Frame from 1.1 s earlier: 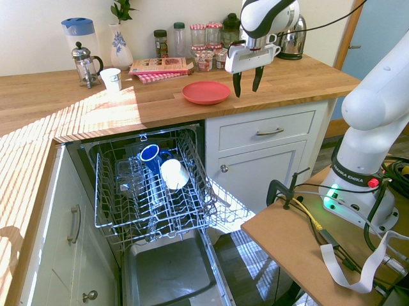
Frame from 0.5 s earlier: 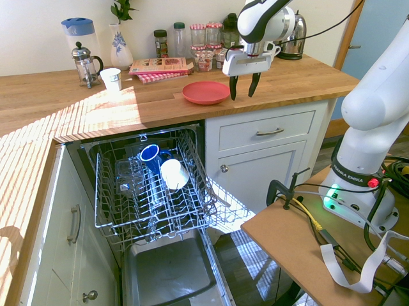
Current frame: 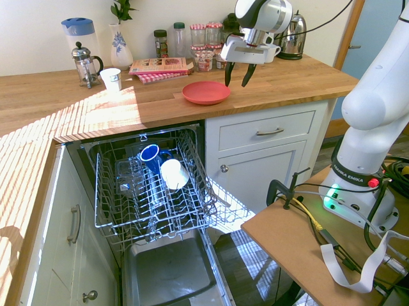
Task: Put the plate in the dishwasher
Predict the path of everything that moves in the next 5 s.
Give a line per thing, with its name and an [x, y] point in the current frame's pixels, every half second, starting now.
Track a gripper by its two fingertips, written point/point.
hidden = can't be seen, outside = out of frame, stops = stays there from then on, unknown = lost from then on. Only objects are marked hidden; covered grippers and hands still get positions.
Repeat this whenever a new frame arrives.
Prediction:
red plate: [206, 92] [206, 92] [205, 93] [204, 93] [199, 94] [188, 89] [151, 123] [128, 157] [132, 172] [141, 177] [142, 185]
gripper: [242, 84]/[227, 83] [228, 88]/[214, 85] [227, 89]/[214, 86] [222, 90]/[215, 88] [218, 90]/[215, 89] [211, 79]/[211, 79] [161, 89]/[161, 89] [129, 155]/[129, 155] [120, 137]/[120, 137] [126, 161]/[126, 161] [130, 172]/[130, 172]

